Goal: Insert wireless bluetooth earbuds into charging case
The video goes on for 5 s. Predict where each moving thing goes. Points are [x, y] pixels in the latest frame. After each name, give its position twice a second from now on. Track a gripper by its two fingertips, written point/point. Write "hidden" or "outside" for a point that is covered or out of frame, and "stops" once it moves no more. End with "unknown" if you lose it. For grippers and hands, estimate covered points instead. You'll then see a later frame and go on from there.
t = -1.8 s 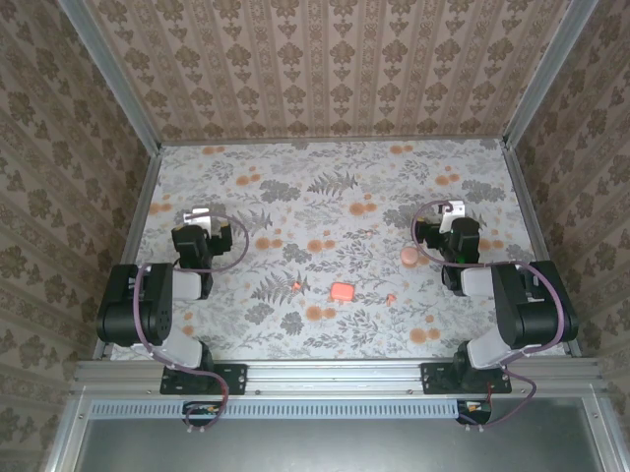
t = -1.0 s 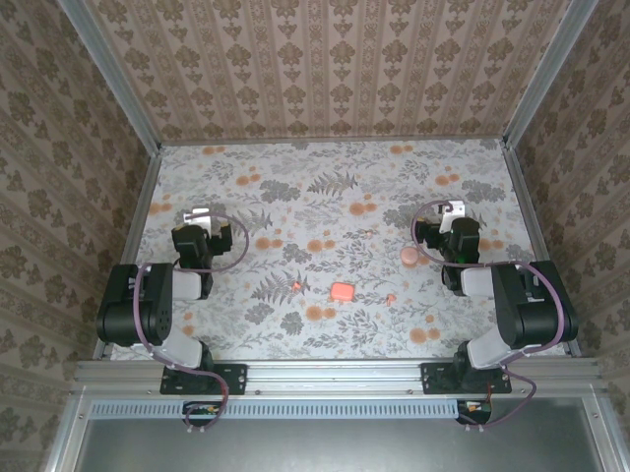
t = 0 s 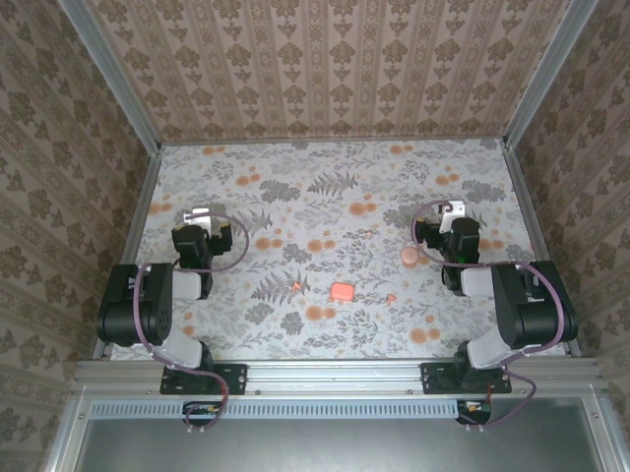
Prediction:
round pink charging case: [408, 256] [408, 256] [408, 256] [408, 256] [409, 256] hidden hidden hidden [340, 229] [333, 233] [332, 234]
robot's left gripper: [188, 226]/[222, 223] [199, 212]/[234, 213] [241, 211]/[271, 219] [255, 224]/[284, 233] [255, 225]/[284, 234] [273, 224]/[298, 235] [307, 226]/[327, 242] [320, 232]/[335, 253] [331, 233]/[343, 253] [329, 229]/[339, 242] [331, 232]/[339, 243]
robot's right gripper: [420, 218]/[454, 217] [424, 196]/[459, 198] [405, 252]/[431, 250] [401, 256]/[425, 252] [402, 256]/[417, 254] [399, 241]/[413, 241] [367, 233]/[377, 235] [352, 219]/[360, 222] [337, 226]/[343, 227] [329, 231]/[334, 231] [329, 233]/[334, 234]

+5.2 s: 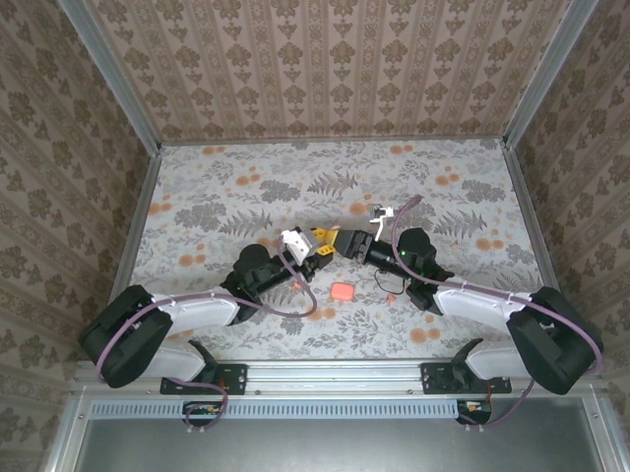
round pink charging case: [332, 234] [329, 237] [334, 257] [333, 258] [332, 259] [334, 260] [338, 260] [337, 270] [333, 271] [329, 268] [326, 263]
robot's left gripper: [332, 234]/[338, 242] [328, 238]/[331, 246] [332, 257]/[333, 265] [332, 260]/[332, 268] [332, 262]/[332, 270] [331, 262]/[331, 270] [329, 249]/[332, 276] [329, 260]/[332, 286] [330, 262]/[332, 285] [331, 267]/[332, 278] [330, 264]/[332, 275]
robot's right gripper: [328, 234]/[336, 234] [352, 234]/[363, 222] [355, 264]/[358, 238] [346, 267]/[343, 244] [340, 270]/[336, 252] [337, 266]/[334, 256] [341, 262]/[340, 257] [342, 272]/[341, 266] [338, 273]/[337, 268] [334, 271]/[333, 266] [334, 266]/[333, 261]

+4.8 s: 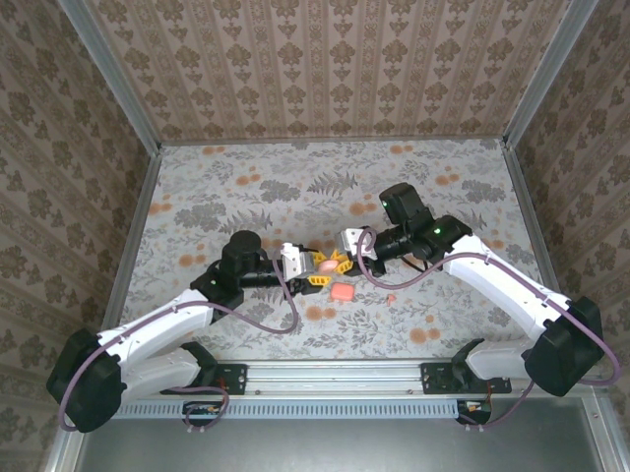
round pink charging case: [328, 265] [322, 258] [319, 251] [319, 246] [318, 243] [318, 241] [315, 239] [312, 236] [311, 234] [307, 226] [303, 217]
robot's left gripper: [330, 264]/[332, 278] [328, 261]/[329, 269] [321, 250]/[323, 256] [323, 249]/[324, 254] [322, 247]/[323, 252] [321, 246]/[322, 251] [316, 241]/[318, 246] [314, 240]/[316, 244] [313, 238]/[316, 242] [310, 231]/[312, 235] [304, 220]/[307, 224]
robot's right gripper: [334, 266]/[333, 261] [335, 269]/[331, 252] [335, 255]/[334, 236] [324, 247]/[323, 227] [319, 241]/[318, 222] [321, 223]/[323, 206] [335, 205]/[348, 196] [350, 213]/[369, 213] [349, 217]/[367, 219] [349, 221]/[362, 223] [346, 230]/[357, 231]

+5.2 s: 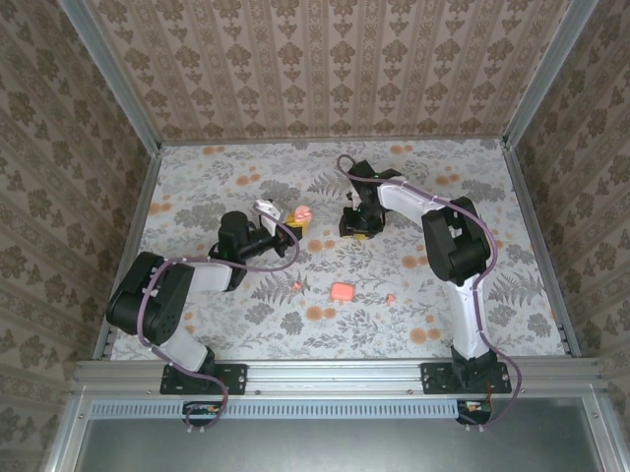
robot's right gripper: [345, 236]/[356, 237] [347, 225]/[361, 226] [347, 220]/[361, 221] [348, 226]/[361, 227] [348, 233]/[359, 233] [351, 239]/[362, 239] [366, 223]/[379, 224] [364, 231]/[376, 231] [364, 233]/[375, 234] stops

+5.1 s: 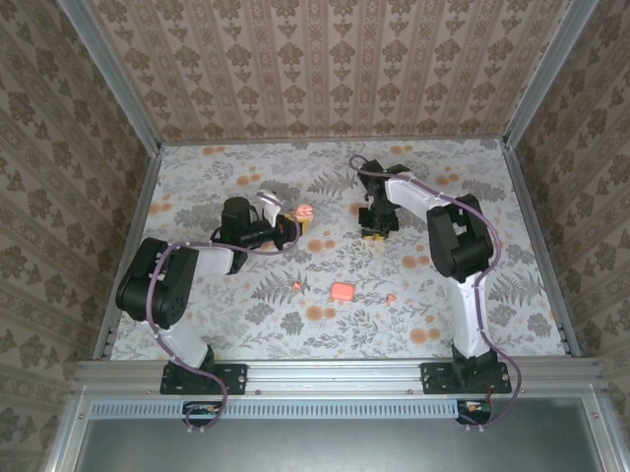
round pink charging case: [304, 213] [321, 220] stops
robot's left gripper: [306, 218]/[309, 221] [323, 227]/[325, 230] [327, 226]/[329, 229] stops
robot's right gripper: [368, 237]/[374, 237] [359, 222]/[364, 222] [346, 207]/[351, 206] [332, 214]/[336, 211] [326, 210]/[330, 208] [325, 210]/[329, 208] stops

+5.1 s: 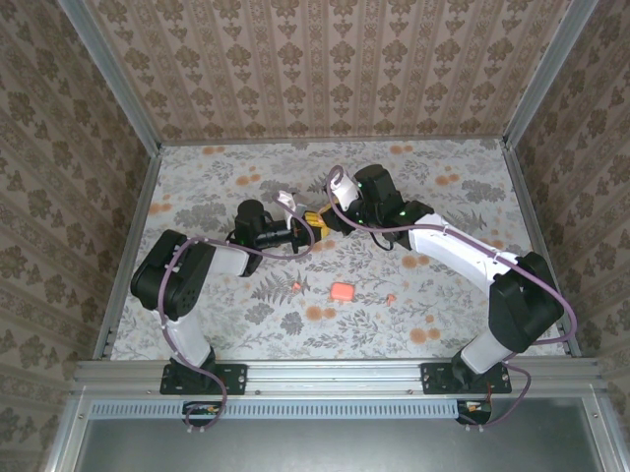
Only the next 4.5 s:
robot's right gripper: [322, 213]/[326, 208] [320, 213]/[326, 206] [322, 213]/[330, 205] [346, 213]/[358, 202] [339, 223]/[344, 211] [324, 224]/[326, 213] [323, 223]/[324, 214] [327, 221]/[329, 211] [387, 194]/[397, 192] [444, 222]/[458, 228]

